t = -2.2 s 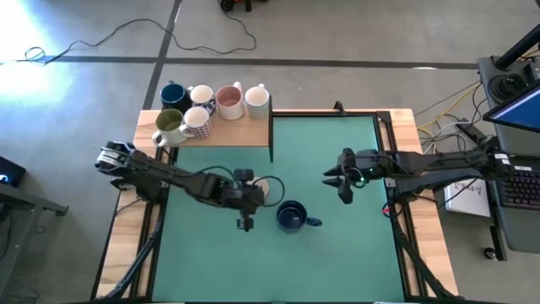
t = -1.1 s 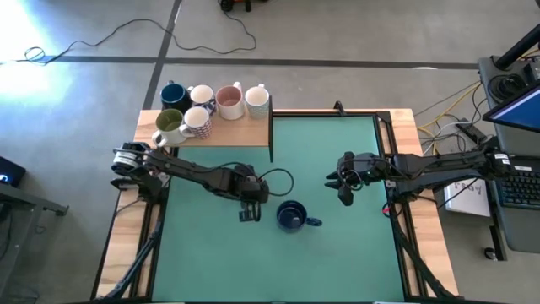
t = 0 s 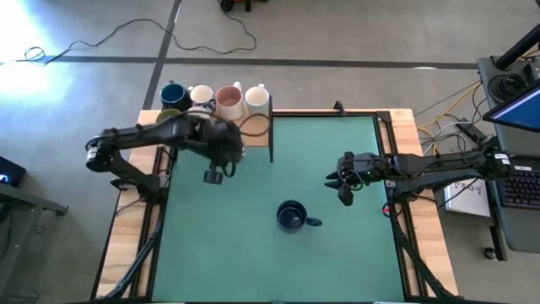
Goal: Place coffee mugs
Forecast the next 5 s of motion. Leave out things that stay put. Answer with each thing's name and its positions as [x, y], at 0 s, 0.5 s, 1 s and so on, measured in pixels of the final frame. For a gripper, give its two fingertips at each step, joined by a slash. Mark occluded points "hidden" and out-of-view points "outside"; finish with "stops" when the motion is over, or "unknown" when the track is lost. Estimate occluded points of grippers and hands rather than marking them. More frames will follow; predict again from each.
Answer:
white mug with blue pattern: [233, 152] [228, 141] [224, 132] [224, 129] stops
robot's left gripper: [232, 159]/[232, 160] [228, 144]/[228, 144] [225, 138]/[224, 139] [224, 136]/[224, 137] [226, 134]/[226, 135] [225, 135]/[225, 136] [225, 134]/[225, 137] [225, 133]/[225, 137] [229, 130]/[229, 133] [230, 129]/[230, 133] [245, 160]/[245, 163]

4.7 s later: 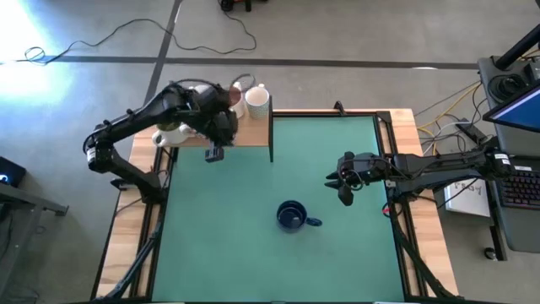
navy blue mug: [294, 216] [294, 216] [294, 216] [294, 216] [292, 217] [288, 218] [267, 204] [253, 189] [253, 185] stops
robot's left gripper: [233, 140]/[233, 144] [252, 172]/[252, 176] [271, 184]/[273, 194] [280, 196]/[283, 205] [283, 195]/[286, 204] [285, 203]/[285, 203] [266, 188]/[266, 189] [255, 172]/[255, 173] [256, 171]/[256, 172] [257, 167]/[257, 171] [253, 190]/[253, 194]

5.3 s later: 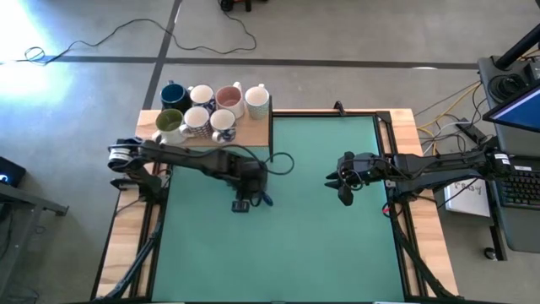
navy blue mug: [253, 184] [254, 184] [256, 186] [260, 186] [262, 175] [261, 157] [256, 153] [254, 149] [253, 141] [253, 133] [253, 129]
robot's left gripper: [253, 190]/[253, 194] [253, 193]/[252, 197] [255, 195]/[254, 197] [256, 195]/[256, 196] [258, 183]/[258, 184] [255, 166]/[255, 167] [250, 159]/[250, 160] [250, 157]/[250, 157] [250, 150]/[250, 151] [248, 141]/[248, 142] [250, 138]/[249, 139]

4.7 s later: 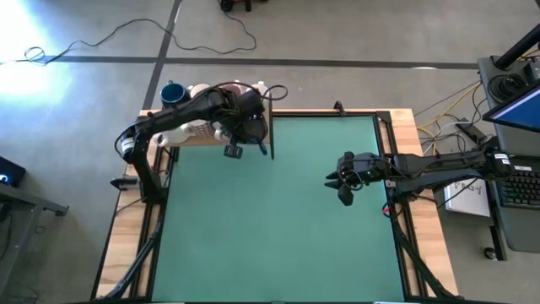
robot's left gripper: [248, 138]/[248, 139] [250, 138]/[250, 139] [251, 135]/[250, 136] [252, 134]/[252, 136] [253, 129]/[252, 133] [252, 130]/[251, 135] [230, 143]/[231, 148] [225, 163]/[226, 168] [223, 171]/[224, 175] [221, 174]/[222, 178] [220, 174]/[221, 178]

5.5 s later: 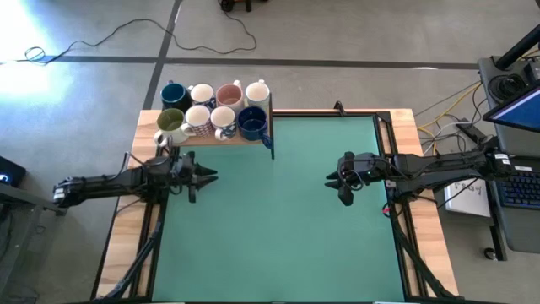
robot's right gripper: [323, 183]/[324, 178] [323, 183]/[324, 178] [323, 183]/[324, 178] [323, 183]/[324, 178] [325, 184]/[325, 179] [331, 177]/[331, 171] [337, 167]/[338, 161] [347, 160]/[348, 153] stops

